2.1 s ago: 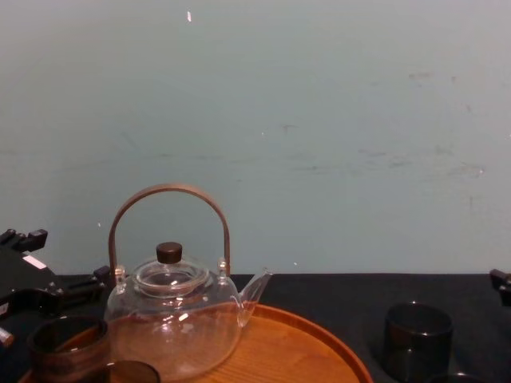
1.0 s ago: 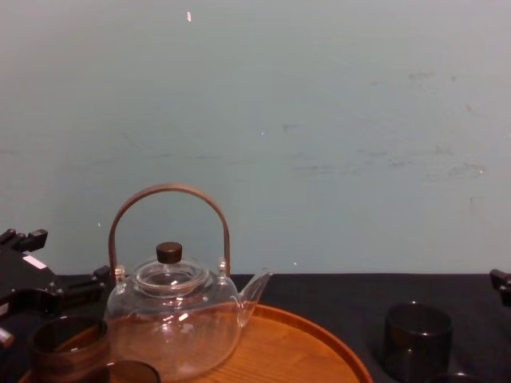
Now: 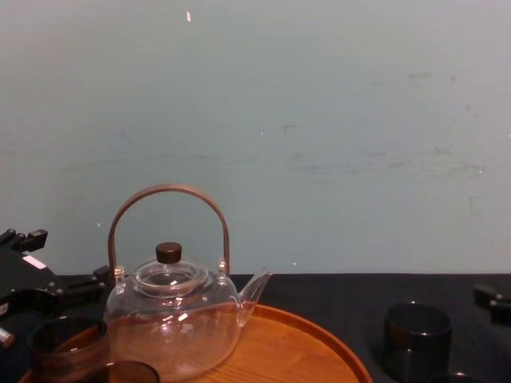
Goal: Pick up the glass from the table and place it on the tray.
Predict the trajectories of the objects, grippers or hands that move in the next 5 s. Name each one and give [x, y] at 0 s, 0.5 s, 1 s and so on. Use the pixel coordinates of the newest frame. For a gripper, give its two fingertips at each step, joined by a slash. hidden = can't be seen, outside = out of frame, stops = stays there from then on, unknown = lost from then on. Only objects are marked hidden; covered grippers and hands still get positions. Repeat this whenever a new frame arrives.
smoky glass cup: [455, 381] [455, 381] [455, 381] [455, 381] [455, 381] [455, 380] [455, 379] [454, 379] [454, 379] [451, 373] [420, 354]
right gripper: [477, 294]/[509, 263] [455, 347]/[506, 296] [449, 381]/[500, 336] outside outside outside outside outside outside outside [382, 374]/[426, 335]

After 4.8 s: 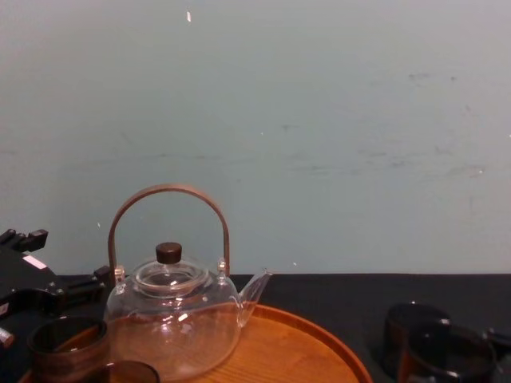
smoky glass cup: [447, 364] [378, 339] [335, 351] [291, 362] [264, 371] [262, 374] [261, 377] [260, 378] stops
right gripper: [411, 381]/[455, 351] [339, 361]/[383, 312] [300, 369]/[341, 327] [261, 377]/[299, 342] [238, 381]/[273, 354] [237, 381]/[272, 360] [251, 362]/[291, 332] [270, 337]/[313, 295] [289, 312]/[336, 259] [354, 330]/[400, 274] [431, 357]/[473, 303]

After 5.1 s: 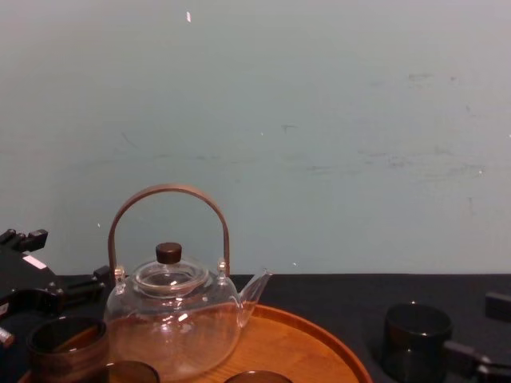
smoky glass cup: [418, 342] [418, 342] [418, 342] [418, 342] [418, 342] [415, 342] [414, 342] [414, 342] [414, 342] [408, 342] [407, 342]
right gripper: [447, 355]/[489, 306] [473, 340]/[509, 302] [464, 329]/[509, 299] [438, 331]/[485, 305] [419, 335]/[466, 310] [404, 340]/[439, 319] [404, 341]/[438, 320] [407, 342]/[440, 321] [392, 345]/[427, 324] [383, 345]/[420, 325] [382, 346]/[418, 325]

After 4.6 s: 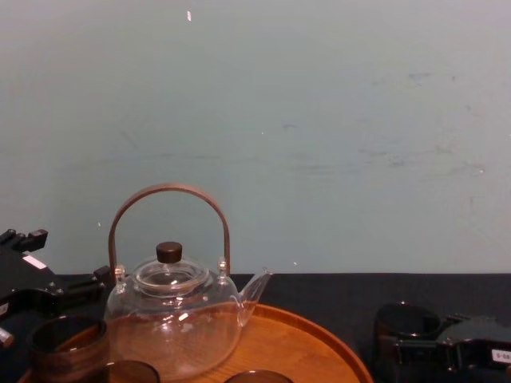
smoky glass cup: [407, 342] [407, 342] [406, 342] [393, 332] [362, 306] [301, 303] [289, 318] [288, 329] [289, 337] [288, 345] [288, 347]
right gripper: [382, 346]/[418, 325] [382, 346]/[418, 325] [383, 346]/[418, 325] [371, 335]/[407, 313] [341, 308]/[380, 284] [281, 306]/[319, 281] [269, 322]/[307, 296] [269, 333]/[306, 306] [269, 341]/[307, 314] [267, 343]/[309, 313] [274, 309]/[316, 278]

